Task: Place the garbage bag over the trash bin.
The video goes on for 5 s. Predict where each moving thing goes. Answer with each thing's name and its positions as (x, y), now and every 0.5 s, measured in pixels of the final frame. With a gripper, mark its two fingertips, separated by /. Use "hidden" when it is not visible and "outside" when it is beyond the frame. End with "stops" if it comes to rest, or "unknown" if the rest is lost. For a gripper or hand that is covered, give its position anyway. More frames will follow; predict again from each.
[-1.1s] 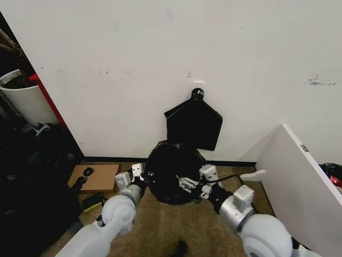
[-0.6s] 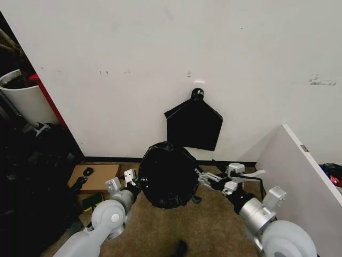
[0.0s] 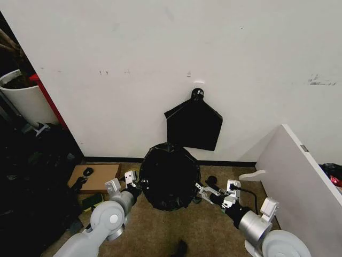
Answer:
black garbage bag: (170, 177) (169, 177) (170, 177) (172, 177) (173, 179) (174, 182) (176, 185) (178, 185) (181, 184) (183, 183) (185, 182)
pale green trash bin: (170, 179) (169, 179) (169, 179) (170, 179) (172, 180) (174, 183) (176, 186) (178, 187) (179, 187) (181, 186) (182, 186)
robot's left gripper: (149, 175)/(150, 175) (149, 175)/(149, 175) (149, 175)/(149, 175) (150, 175)/(150, 175) (150, 175)/(150, 175) (149, 179)/(149, 179) (153, 188)/(153, 188) (156, 190)/(156, 190) (153, 190)/(158, 187) (150, 183)/(163, 177) (151, 177)/(167, 172)
robot's right gripper: (206, 181)/(194, 179) (203, 181)/(197, 180) (201, 181)/(201, 181) (206, 181)/(206, 181) (206, 185)/(206, 185) (213, 181)/(205, 180) (230, 176)/(213, 173) (228, 177)/(211, 174) (228, 178)/(211, 175) (226, 180)/(209, 177) (226, 180)/(209, 177)

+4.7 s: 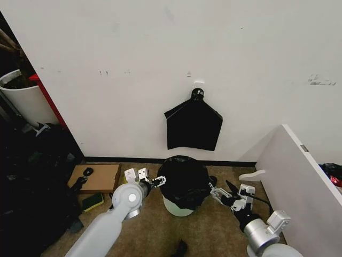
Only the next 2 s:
robot's left gripper: (149, 183)/(165, 176) (143, 168)/(161, 167) (129, 174)/(152, 177) (112, 180)/(138, 182) (114, 180)/(140, 182)
robot's right gripper: (226, 180)/(209, 177) (231, 176)/(213, 173) (255, 175)/(231, 174) (269, 182)/(240, 181) (267, 185)/(238, 184)

